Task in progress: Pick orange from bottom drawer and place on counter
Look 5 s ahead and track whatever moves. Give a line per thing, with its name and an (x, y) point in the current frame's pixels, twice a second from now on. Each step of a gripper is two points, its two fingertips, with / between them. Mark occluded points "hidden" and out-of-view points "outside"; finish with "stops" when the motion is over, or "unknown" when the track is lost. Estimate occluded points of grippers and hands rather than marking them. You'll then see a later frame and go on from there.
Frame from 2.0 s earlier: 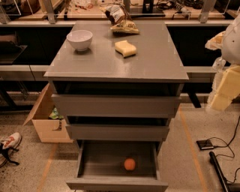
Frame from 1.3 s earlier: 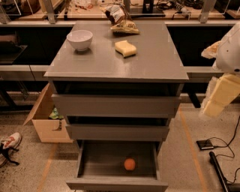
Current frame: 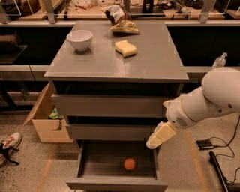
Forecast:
white gripper with yellow fingers: (149, 146)/(164, 104) (148, 147)/(163, 104) (145, 150)/(161, 110) (140, 154)/(159, 118) (135, 157)/(155, 124) (133, 160)/(154, 129) (130, 162)/(153, 133) (129, 163)/(152, 137) (127, 164)/(150, 140) (126, 167)/(149, 143) (124, 169)/(148, 147)

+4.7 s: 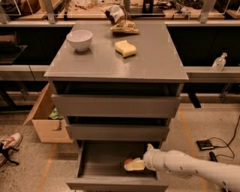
orange: (130, 164) (130, 164) (130, 164) (130, 164) (130, 164) (130, 164) (130, 164) (129, 164) (129, 164) (126, 165) (125, 167)
white gripper with yellow fingers: (125, 168)/(149, 145) (124, 169)/(147, 148) (122, 171)/(145, 152) (119, 174)/(142, 155) (117, 176)/(140, 158) (117, 175)/(139, 158) (115, 174)/(138, 157) (115, 172)/(136, 157) (116, 170)/(135, 157) (118, 168)/(130, 159) (119, 168)/(128, 161)

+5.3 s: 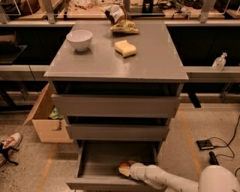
orange: (125, 168) (124, 167) (123, 166) (122, 165) (121, 163) (122, 160) (121, 157) (122, 147) (120, 137) (121, 130) (121, 124)
white gripper with yellow fingers: (119, 169)/(128, 162) (118, 169)/(126, 159) (118, 169)/(125, 158) (117, 170)/(125, 158) (117, 168)/(123, 155) (117, 166)/(123, 151) (117, 163)/(122, 147) (118, 153)/(122, 137) (117, 144)/(120, 127) (117, 138)/(120, 120) (118, 132)/(120, 112)

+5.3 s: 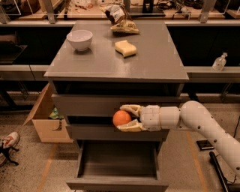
orange: (122, 119) (121, 103) (120, 83) (119, 77) (118, 72) (117, 65) (116, 56) (115, 53) stops
white gripper with yellow fingers: (118, 128)/(120, 108) (116, 112)/(119, 91) (116, 93)/(118, 70) (115, 87)/(117, 64) (114, 81)/(116, 59) (112, 73)/(115, 52) (110, 64)/(114, 45) (110, 60)/(114, 42) stops

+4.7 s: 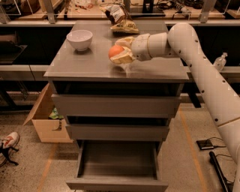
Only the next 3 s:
orange: (117, 53) (115, 54) (118, 56) (123, 58) (125, 60) (131, 59) (137, 58)
white gripper with yellow fingers: (111, 60)/(116, 42) (109, 61)/(114, 43) (110, 67)/(117, 38) (112, 72)/(121, 33) (112, 71)/(120, 31) (123, 67)/(133, 26) (134, 63)/(145, 21)

